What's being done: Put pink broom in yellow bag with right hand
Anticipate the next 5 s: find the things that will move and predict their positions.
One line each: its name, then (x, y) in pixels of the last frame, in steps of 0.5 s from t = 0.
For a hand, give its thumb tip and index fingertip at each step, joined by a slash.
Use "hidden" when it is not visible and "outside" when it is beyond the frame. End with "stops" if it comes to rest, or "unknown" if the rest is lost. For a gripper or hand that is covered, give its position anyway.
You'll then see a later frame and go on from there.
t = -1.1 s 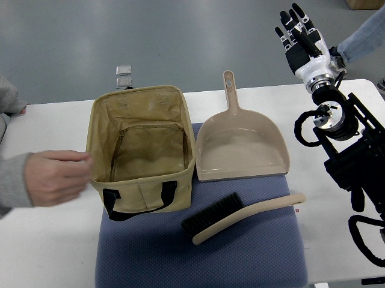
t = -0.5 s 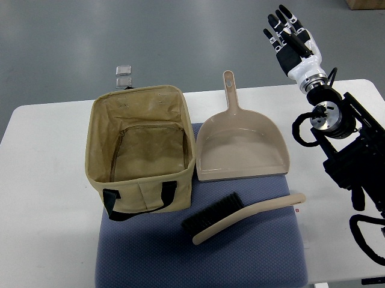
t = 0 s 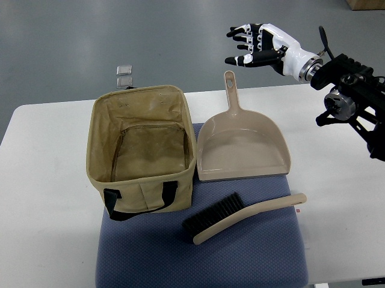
pink hand broom with black bristles: (235, 216) (235, 216) (235, 216) (235, 216) (235, 216) (235, 216) (234, 215) (234, 200) (243, 149) (241, 94) (183, 90)
black and white robot hand: (226, 61)/(227, 35) (268, 143)/(249, 119) (279, 191)/(261, 168) (275, 207)/(258, 184) (271, 218)/(256, 197) (268, 212)/(256, 198) (266, 205)/(256, 196) (267, 188)/(257, 181) (281, 138)/(270, 131) (286, 82)/(274, 74) (225, 73)/(213, 67)

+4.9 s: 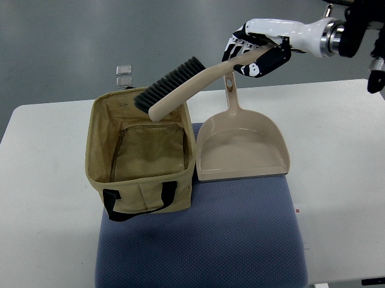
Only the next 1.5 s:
pink hand broom with black bristles: (191, 83) (146, 121) (149, 138) (151, 152)
black and white robot hand: (235, 68)/(223, 61) (180, 97)/(170, 92) (183, 90)/(169, 75) (186, 84)/(167, 61)

